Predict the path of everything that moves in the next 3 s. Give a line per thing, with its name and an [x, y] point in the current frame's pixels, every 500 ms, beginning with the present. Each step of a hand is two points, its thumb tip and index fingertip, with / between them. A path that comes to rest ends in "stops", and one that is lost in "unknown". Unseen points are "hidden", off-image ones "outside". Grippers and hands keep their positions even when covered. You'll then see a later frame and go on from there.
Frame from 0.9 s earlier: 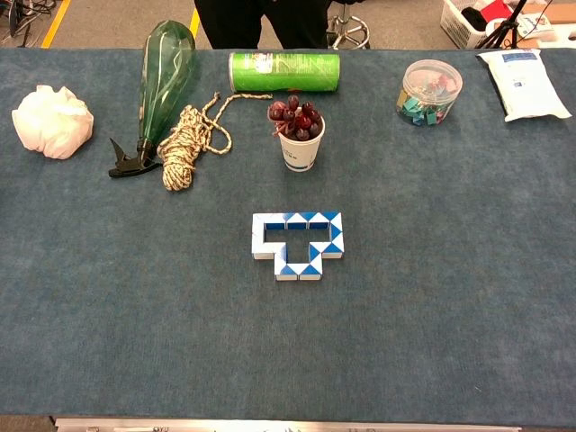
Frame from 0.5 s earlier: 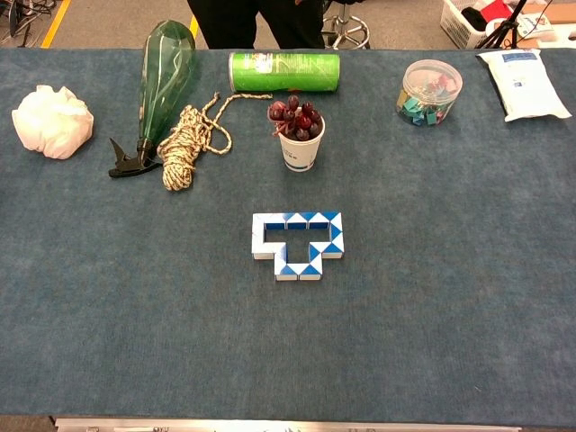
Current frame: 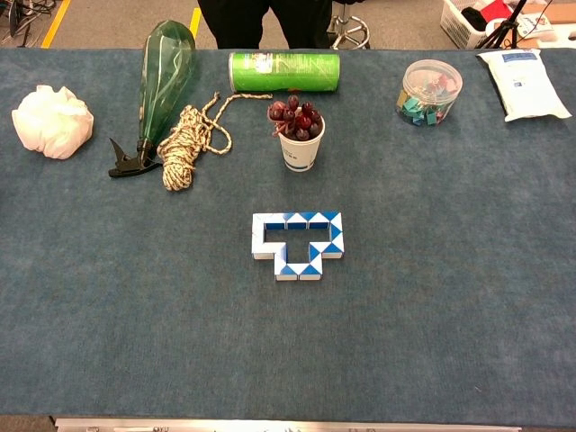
five-fingered robot hand: outside outside outside outside [490, 48]/[453, 0] [449, 54]/[399, 2] [408, 70]/[346, 24]
human hand: outside [322, 0]/[321, 5] [306, 0]/[304, 7] outside outside outside outside

